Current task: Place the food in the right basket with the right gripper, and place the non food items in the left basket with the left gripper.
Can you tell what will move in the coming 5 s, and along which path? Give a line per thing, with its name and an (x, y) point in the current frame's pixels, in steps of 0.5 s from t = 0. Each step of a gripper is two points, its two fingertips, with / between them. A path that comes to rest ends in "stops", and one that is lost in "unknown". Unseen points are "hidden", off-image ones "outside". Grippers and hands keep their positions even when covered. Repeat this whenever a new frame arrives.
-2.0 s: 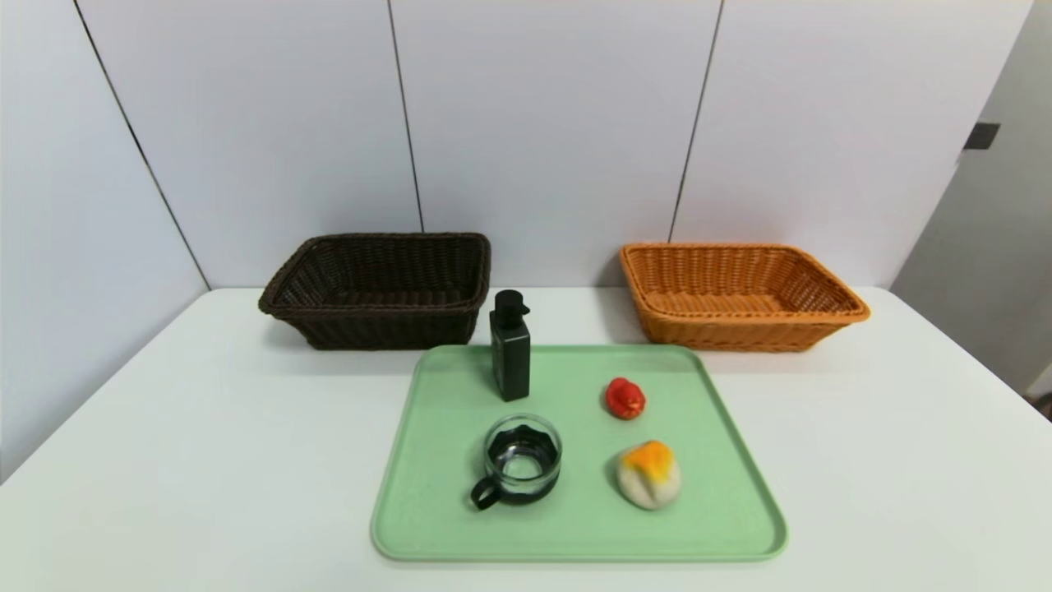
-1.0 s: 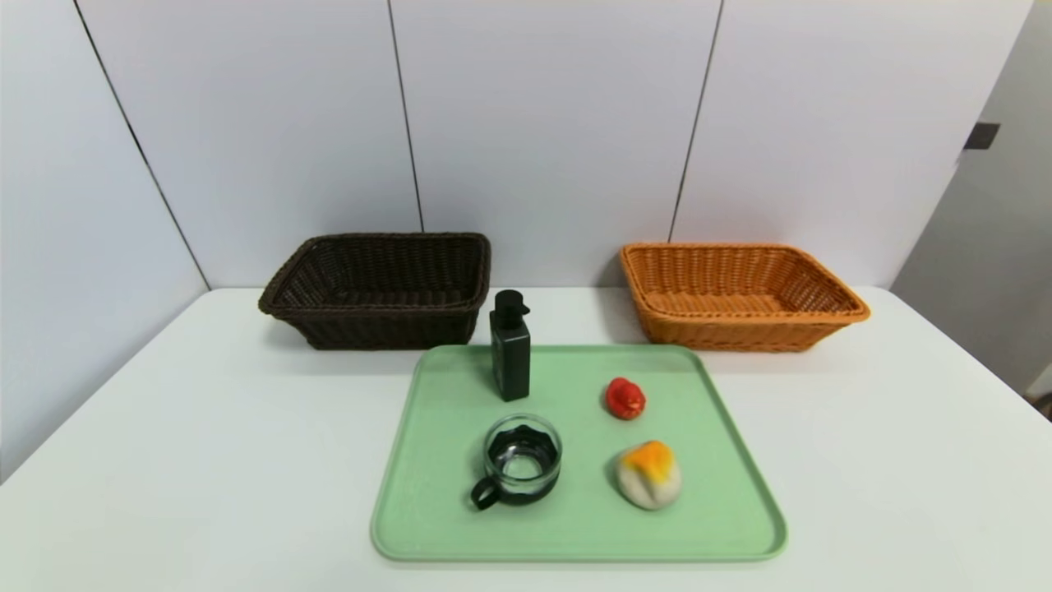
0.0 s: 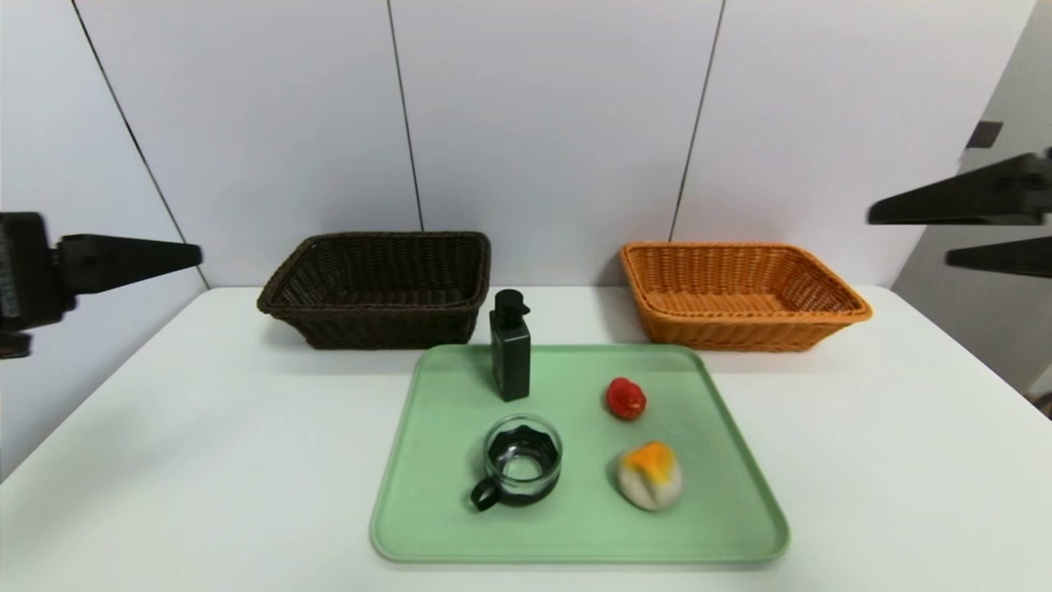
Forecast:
white bun with orange top: (649, 474) (649, 474) (649, 474) (649, 474) (649, 474) (649, 474) (650, 474) (653, 477) (651, 444) (645, 327) (702, 252)
robot's left gripper: (85, 261)/(189, 254) (245, 301)/(338, 295) (325, 360)/(412, 358) (347, 386)/(432, 388) (345, 394)/(431, 397) (343, 395)/(430, 400) (342, 395)/(428, 399) (337, 399)/(423, 404) (349, 371)/(433, 371) (295, 414)/(390, 425) (302, 400)/(397, 408)
robot's right gripper: (884, 221)/(958, 258) (690, 346)/(789, 384) (633, 399)/(731, 425) (633, 455)/(735, 470) (619, 463)/(718, 477) (609, 463)/(705, 473) (611, 477)/(709, 483) (632, 482)/(675, 485) (651, 461)/(656, 462) (642, 332)/(647, 333) (704, 247)/(707, 248)

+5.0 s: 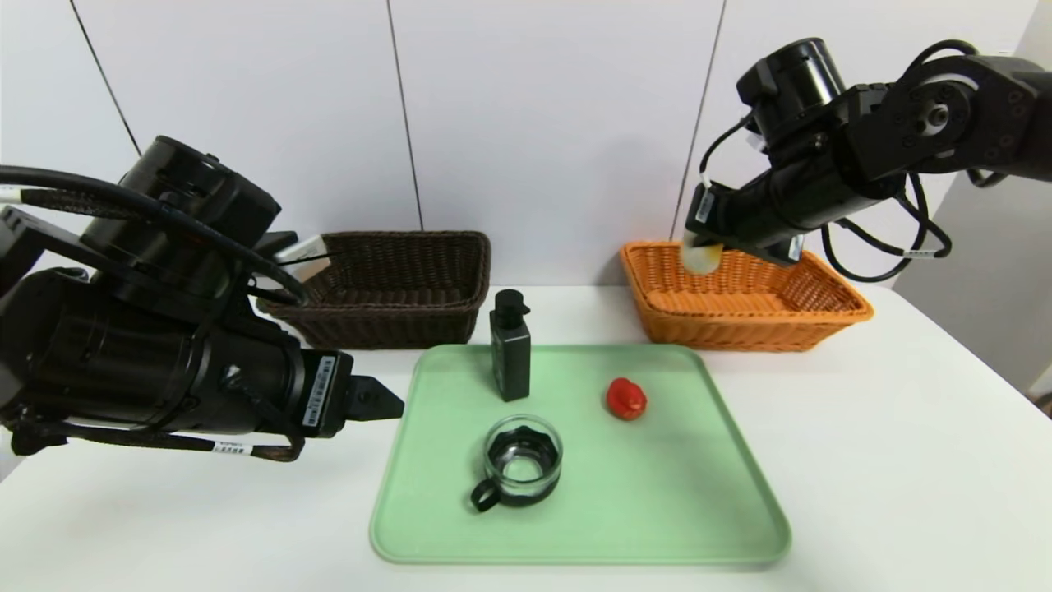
white bun with orange top: (702, 252) (724, 264) (722, 280) (705, 273) (700, 281) (697, 292) stops
robot's left gripper: (302, 400)/(397, 408) (312, 392)/(405, 400) (315, 397)/(408, 406) (318, 401)/(410, 409) (315, 402)/(408, 410) (313, 407)/(407, 412) (332, 393)/(427, 395) (365, 394)/(465, 393) (435, 374)/(530, 365) (461, 375)/(557, 378) (485, 374)/(572, 377)
robot's right gripper: (704, 247)/(707, 248) (729, 258)/(732, 260) (723, 278)/(740, 285) (709, 271)/(754, 288) (705, 263)/(761, 285) (694, 241)/(754, 268) (660, 199)/(730, 237) (656, 261)/(744, 291) (708, 250)/(796, 286) (733, 256)/(821, 293) (742, 257)/(830, 295)

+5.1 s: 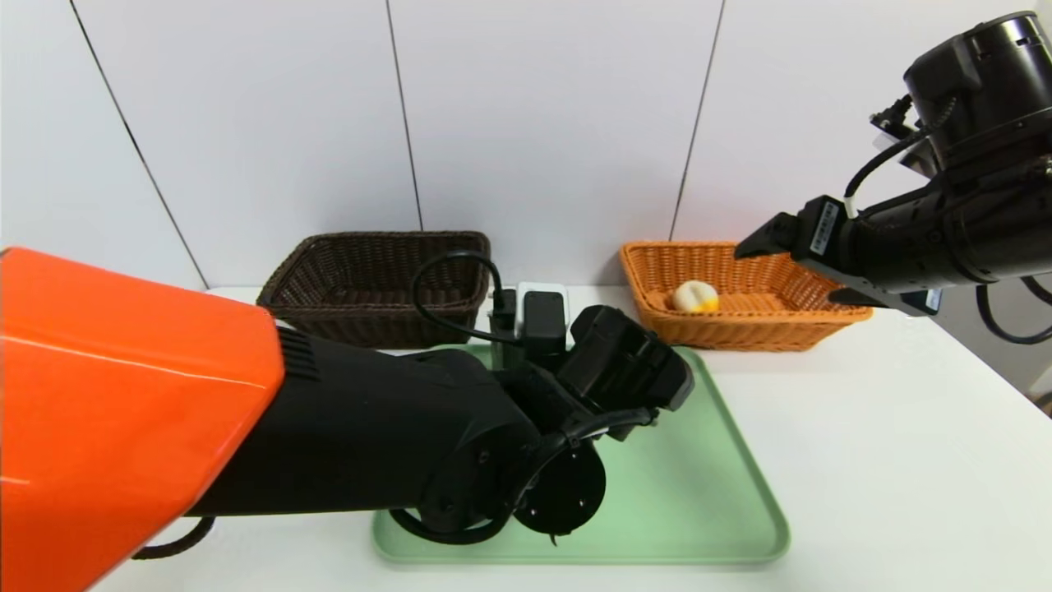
dark pump bottle: (510, 345) (510, 345) (510, 345) hidden hidden hidden hidden hidden hidden (468, 220) (415, 201)
robot's left gripper: (486, 374)/(573, 378) (491, 365)/(575, 368) (481, 357)/(561, 356) (481, 354)/(557, 351) (473, 354)/(548, 351) (470, 351)/(542, 347) (495, 350)/(522, 349) (499, 345)/(524, 344) (515, 322)/(542, 323) (511, 264)/(541, 264) (407, 212)/(435, 212)
robot's right gripper: (745, 257)/(833, 295) (753, 262)/(841, 300) (753, 269)/(842, 306) (756, 274)/(844, 311) (755, 279)/(843, 316) (754, 283)/(842, 319) (751, 284)/(839, 320) (751, 289)/(840, 324) (751, 289)/(841, 325) (751, 288)/(840, 324) (744, 287)/(831, 324)

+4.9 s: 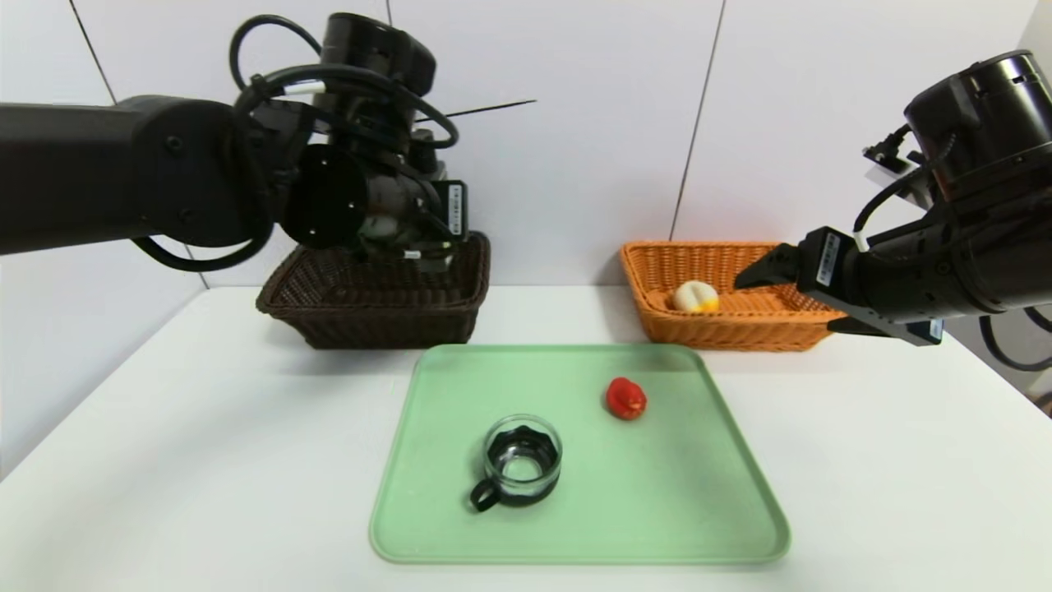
dark pump bottle: (427, 202) (340, 196) (337, 233) (335, 257) (334, 270) (337, 280) (337, 281) (337, 281) hidden hidden hidden
robot's left gripper: (421, 217)/(449, 216) (335, 211)/(361, 208) (330, 242)/(354, 240) (329, 260)/(352, 259) (327, 272)/(349, 270) (322, 275)/(356, 272) (309, 272)/(363, 267) (270, 222)/(345, 220) (326, 252)/(413, 264) (404, 349)/(489, 377) (434, 376)/(514, 405)
robot's right gripper: (745, 288)/(831, 324) (751, 290)/(838, 326) (751, 300)/(837, 335) (757, 299)/(844, 329) (758, 301)/(845, 331) (759, 305)/(847, 335) (759, 309)/(847, 339) (760, 315)/(848, 345) (765, 318)/(854, 349) (767, 320)/(857, 352) (769, 328)/(859, 359)

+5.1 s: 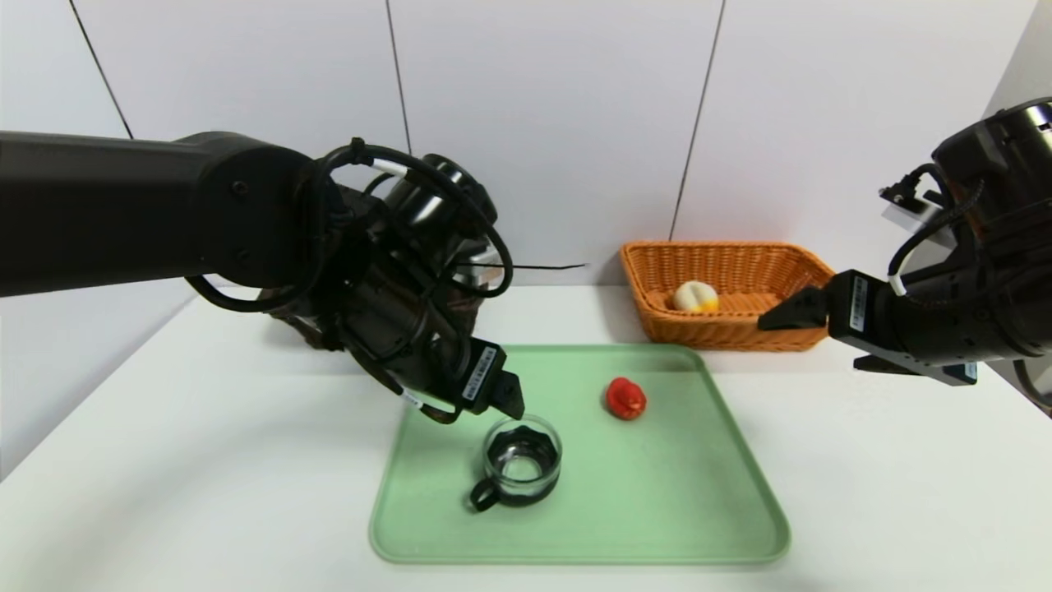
glass cup with black handle: (519, 460) (519, 460) (519, 460) (519, 460) (519, 460) (519, 460) (519, 460) (514, 460) (510, 439) (498, 337) (466, 247)
robot's left gripper: (437, 378)/(517, 407) (454, 390)/(533, 419) (457, 407)/(534, 436) (455, 420)/(530, 453) (457, 423)/(531, 456) (457, 426)/(531, 459) (465, 432)/(524, 458) (489, 445)/(493, 446) (485, 438)/(490, 440) (487, 328)/(492, 329) (430, 227)/(435, 227)

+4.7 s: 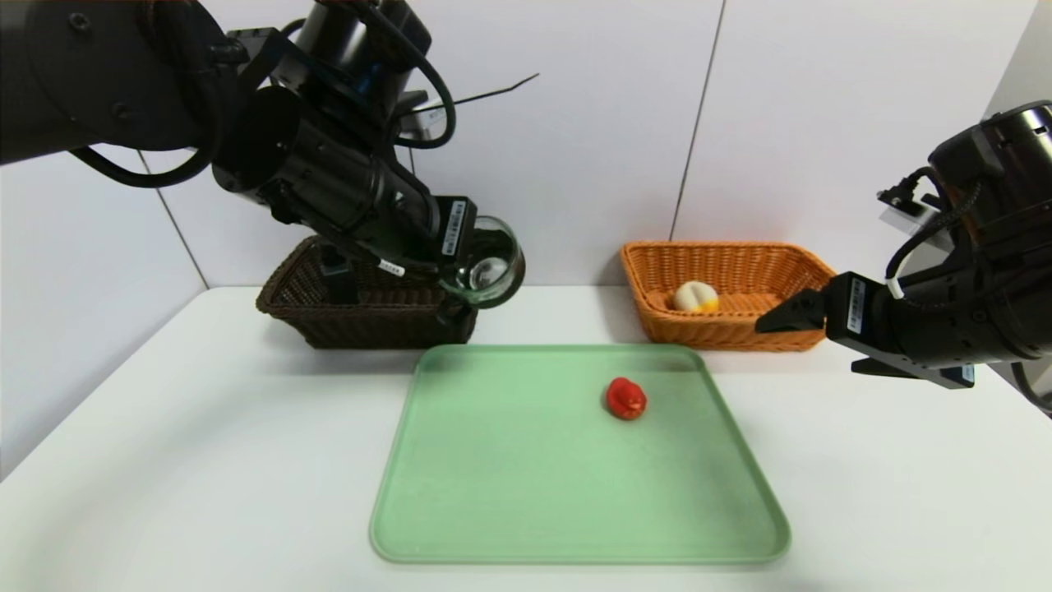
glass cup with black handle: (482, 265) (452, 231) (420, 243) (394, 264) (394, 274) (394, 284) (394, 288) hidden hidden (394, 288) (394, 288)
robot's left gripper: (455, 261)/(460, 261) (422, 225)/(427, 225) (393, 239)/(397, 239) (373, 262)/(377, 262) (375, 267)/(379, 267) (367, 265)/(404, 265) (423, 216)/(486, 218) (475, 279)/(565, 283) (519, 329)/(613, 327) (541, 370)/(635, 370) (551, 385)/(645, 386)
robot's right gripper: (767, 331)/(856, 365) (776, 334)/(866, 368) (780, 334)/(871, 369) (778, 338)/(869, 372) (782, 338)/(873, 373) (785, 338)/(876, 373) (787, 337)/(879, 372) (793, 336)/(886, 370) (798, 331)/(891, 366) (807, 326)/(899, 362) (806, 330)/(899, 358)

